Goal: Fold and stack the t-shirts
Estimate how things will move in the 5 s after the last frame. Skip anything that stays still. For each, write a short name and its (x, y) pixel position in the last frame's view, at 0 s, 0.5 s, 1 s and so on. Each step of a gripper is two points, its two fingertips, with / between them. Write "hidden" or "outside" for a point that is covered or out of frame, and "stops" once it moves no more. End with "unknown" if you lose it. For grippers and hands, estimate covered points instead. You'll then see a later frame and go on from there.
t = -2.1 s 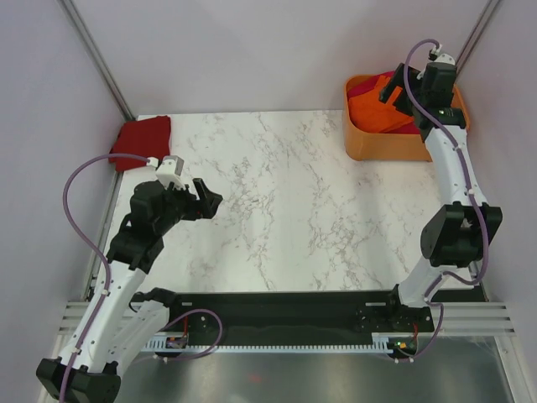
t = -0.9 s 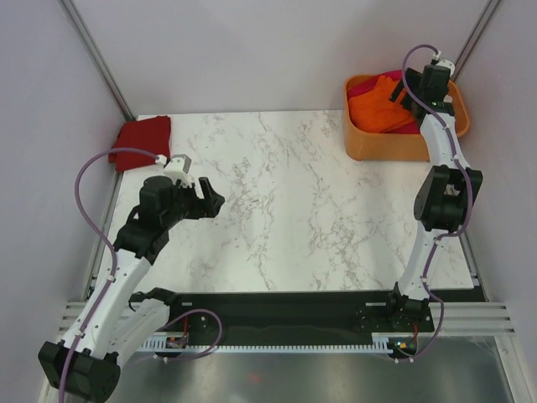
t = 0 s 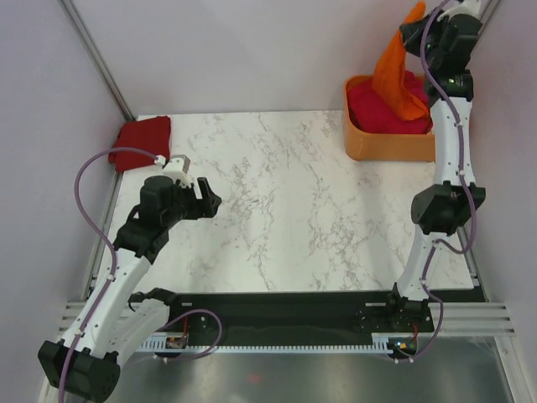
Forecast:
orange t-shirt: (398, 73) (398, 33) (332, 114) (286, 170) (286, 170) (286, 170) (286, 170) (289, 164) (254, 130) (225, 121) (256, 161)
robot's left gripper: (197, 198)/(220, 199) (192, 198)/(216, 198) (192, 198)/(216, 198) (191, 198)/(215, 197) (250, 169)/(265, 169) (236, 152)/(255, 150) (249, 164)/(260, 163) (253, 161)/(253, 161) (210, 6)/(210, 6) outside (255, 31)/(257, 31)
robot's right gripper: (405, 25)/(405, 25) outside (289, 68)/(295, 67) (308, 138)/(336, 134) (318, 175)/(344, 175) (325, 182)/(352, 182) (324, 188)/(350, 187) (324, 190)/(350, 189) (324, 176)/(352, 176) (331, 170)/(359, 171) (335, 171)/(364, 173)

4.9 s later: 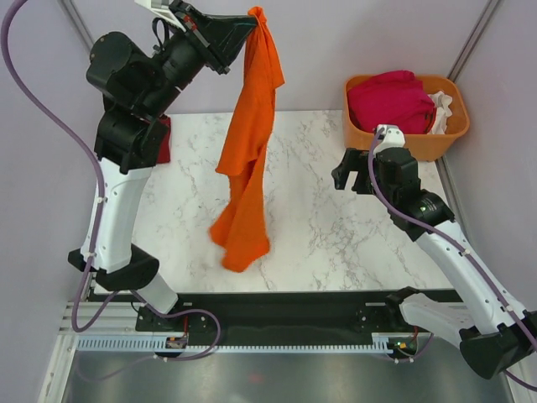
orange t-shirt: (248, 152) (278, 189) (272, 191) (270, 191) (270, 191) (270, 191) (270, 191) (274, 175) (281, 158) (282, 208) (288, 245)
robot's left gripper: (256, 17)/(256, 17) (227, 112)/(231, 111) (210, 158)/(216, 157) (217, 211)/(231, 206) (224, 215)/(235, 212) (226, 215)/(227, 215) (227, 210)/(227, 210) (221, 178)/(221, 178) (153, 114)/(153, 114) (100, 175)/(100, 175) (164, 148)/(164, 148)
robot's right gripper: (334, 171)/(363, 173) (335, 173)/(364, 175) (307, 211)/(329, 212) (293, 202)/(315, 203) (292, 202)/(313, 202) (294, 200)/(314, 201) (293, 200)/(307, 201) (311, 188)/(311, 188) (387, 104)/(387, 104) (449, 169)/(449, 169) (367, 128)/(368, 128)

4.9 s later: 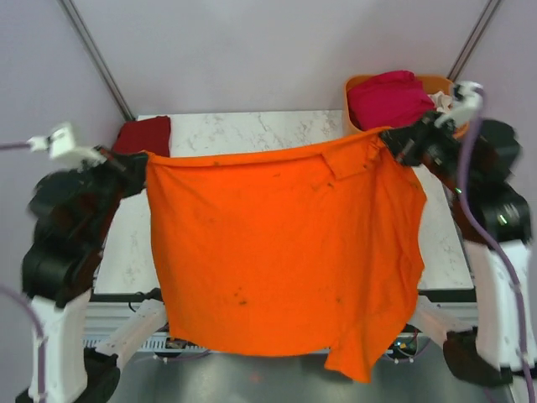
orange t-shirt: (286, 249) (298, 223) (300, 217) (300, 217) (300, 217) (299, 218) (289, 224) (279, 226) stops
robot's left gripper: (147, 151)/(147, 151) (164, 164)/(186, 152) (190, 194)/(210, 185) (213, 210)/(232, 203) (197, 249)/(215, 239) (210, 250)/(210, 250) (190, 254)/(190, 254) (174, 252)/(174, 252) (173, 253)/(173, 253) (173, 252)/(173, 252) (167, 248)/(167, 248)
robot's right gripper: (383, 131)/(383, 131) (330, 127)/(354, 135) (335, 165)/(360, 172) (333, 171)/(358, 178) (333, 169)/(358, 175) (333, 172)/(358, 178) (334, 166)/(355, 173) (335, 162)/(352, 167) (335, 163)/(350, 168) (335, 183)/(351, 188) (335, 173)/(351, 179)

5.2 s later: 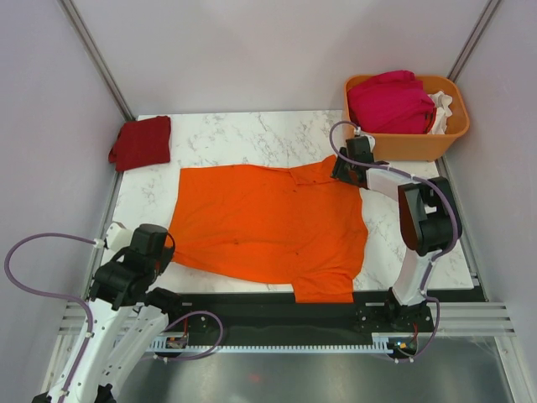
orange t-shirt: (273, 227) (273, 227) (273, 227) (273, 227) (273, 227) (274, 223) (275, 217) stops
robot's left gripper: (167, 250)/(167, 250) (167, 250)/(167, 250) (167, 250)/(167, 250) (167, 250)/(167, 250) (168, 250)/(168, 250) (168, 250)/(168, 250) (170, 250)/(170, 250) (171, 249)/(171, 249) (185, 252)/(185, 252) (190, 251)/(190, 251) (190, 252)/(190, 252)
robot's right gripper: (334, 174)/(347, 179) (334, 176)/(344, 180) (335, 174)/(345, 177) (334, 172)/(343, 175) (333, 171)/(341, 174) (332, 170)/(332, 170) (302, 100)/(317, 112) (306, 107)/(324, 118) (326, 204)/(352, 211) (325, 278)/(350, 284) (329, 291)/(346, 294)

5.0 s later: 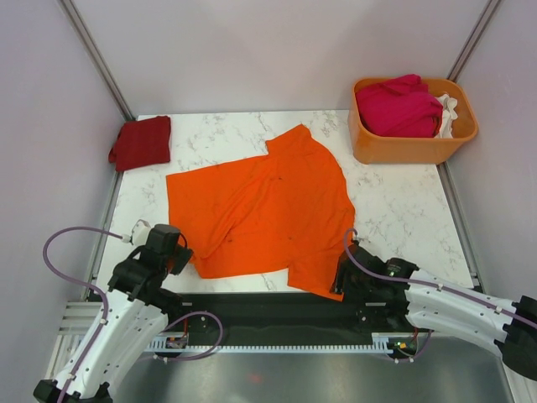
orange t-shirt: (271, 217) (270, 216) (268, 214) (265, 214) (263, 210) (263, 207) stops
robot's left gripper: (190, 252)/(190, 252) (190, 251)/(190, 251) (185, 265)/(185, 264) (179, 266)/(179, 266) (187, 254)/(187, 254) (184, 235)/(184, 235) (178, 244)/(178, 244) (170, 252)/(175, 243) (169, 214)/(171, 211) (211, 240)/(212, 240) (208, 240)/(208, 240)
robot's right gripper: (330, 291)/(344, 294) (337, 284)/(337, 284) (348, 256)/(348, 256) (357, 248)/(357, 248) (328, 195)/(328, 195) (315, 183)/(315, 183) (324, 175)/(324, 175) (309, 172)/(334, 173) (317, 181)/(337, 184) (318, 200)/(327, 201) (318, 201)/(327, 202)

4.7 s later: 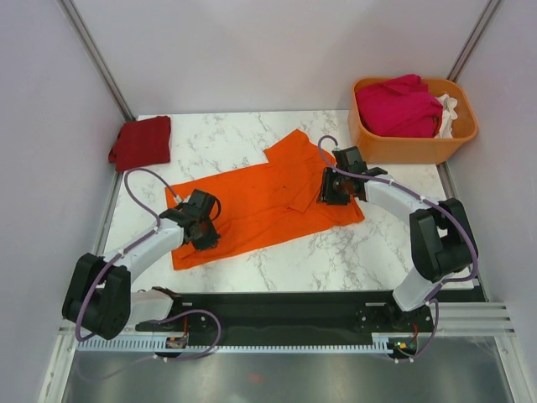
robot's left gripper: (214, 244)/(214, 244) (199, 228)/(200, 227) (195, 211)/(196, 211) (201, 241)/(202, 241) (203, 226)/(204, 225) (195, 222)/(198, 221) (193, 221)/(196, 220) (193, 221)/(196, 220) (193, 222)/(195, 221) (194, 222)/(197, 221) (191, 262)/(207, 247)
robot's right gripper: (318, 201)/(327, 202) (318, 200)/(328, 201) (319, 197)/(328, 199) (308, 206)/(316, 207) (304, 198)/(312, 199) (303, 196)/(311, 198) (302, 193)/(309, 195) (302, 191)/(302, 191) (278, 163)/(297, 169) (338, 189)/(361, 195) (343, 210)/(362, 215)

